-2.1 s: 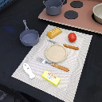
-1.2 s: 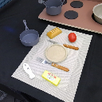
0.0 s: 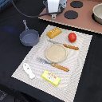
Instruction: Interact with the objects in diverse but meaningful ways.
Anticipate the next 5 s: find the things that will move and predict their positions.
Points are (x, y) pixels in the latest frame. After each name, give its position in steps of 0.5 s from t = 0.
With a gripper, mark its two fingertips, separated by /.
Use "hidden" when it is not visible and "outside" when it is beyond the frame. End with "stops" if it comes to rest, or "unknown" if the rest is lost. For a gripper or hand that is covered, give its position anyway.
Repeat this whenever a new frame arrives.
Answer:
toy bread loaf: (54, 33) (54, 33) (54, 33) (54, 33) (54, 33) (54, 33) (54, 32) (54, 32) (57, 30) (61, 26) (61, 27)
gripper: (55, 17)/(56, 9) (57, 21)/(53, 13) (57, 25)/(52, 17) (56, 29)/(52, 21) (55, 32)/(51, 24) (55, 33)/(51, 26) (55, 34)/(51, 27) (55, 34)/(52, 27) (56, 32)/(53, 28) (64, 27)/(61, 23) (63, 28)/(60, 23)

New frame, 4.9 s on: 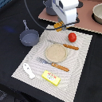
toy bread loaf: (62, 25) (58, 35) (57, 43) (57, 50) (56, 53) stops
gripper: (64, 27)/(61, 22) (58, 36)/(56, 31) (56, 44)/(54, 38) (57, 51)/(55, 45) (55, 55)/(54, 48) (63, 55)/(60, 44) (75, 46)/(70, 35) (79, 40)/(73, 30) (76, 39)/(77, 28) (72, 37)/(81, 29) (71, 35)/(82, 29)

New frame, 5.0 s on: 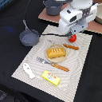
red toy tomato: (72, 37) (72, 37) (72, 37) (72, 37) (72, 37) (75, 34) (78, 25) (72, 21) (63, 25) (55, 31) (49, 33)
gripper: (71, 35)/(82, 29) (70, 36)/(81, 31) (68, 38)/(79, 33) (67, 39)/(78, 34) (69, 38)/(75, 35) (72, 36)/(78, 33) (76, 25)/(83, 22) (69, 20)/(76, 17) (59, 26)/(67, 23) (51, 31)/(59, 29) (45, 32)/(53, 31)

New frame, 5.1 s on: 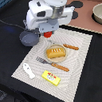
red toy tomato: (48, 33) (42, 34) (37, 35) (33, 34) (31, 36) (29, 38) (29, 38) (30, 38) (31, 37) (31, 37) hidden
gripper: (44, 33)/(52, 31) (38, 35)/(46, 33) (33, 35)/(41, 34) (29, 34)/(37, 32) (28, 36)/(35, 34) (24, 30)/(37, 27) (22, 25)/(37, 21) (20, 31)/(36, 26) (20, 39)/(36, 34) (20, 51)/(37, 46) (20, 62)/(37, 57)

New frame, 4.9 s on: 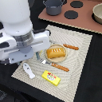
white toy fish: (29, 71) (29, 71) (29, 71) (28, 71) (28, 71) (30, 71) (35, 65) (42, 56) (50, 44) (58, 33) (64, 25)
gripper: (20, 60)/(37, 55) (20, 65)/(36, 60) (18, 69)/(33, 64) (15, 73)/(31, 68) (17, 73)/(32, 68) (27, 70)/(32, 68) (30, 70)/(35, 68) (37, 57)/(43, 55) (47, 43)/(52, 40) (55, 33)/(60, 30) (62, 24)/(66, 21)

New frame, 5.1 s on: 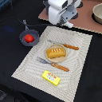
white toy fish: (65, 23) (63, 27) (61, 29) (61, 30) (61, 30) (61, 31) (61, 31) (61, 31) hidden hidden hidden
gripper: (63, 23)/(66, 20) (61, 24)/(64, 22) (60, 28)/(62, 26) (61, 29)/(63, 26) (63, 24)/(69, 17) (67, 21)/(74, 13) (63, 28)/(71, 19) (54, 39)/(65, 30) (50, 48)/(62, 39) (47, 58)/(60, 49) (45, 68)/(59, 58)

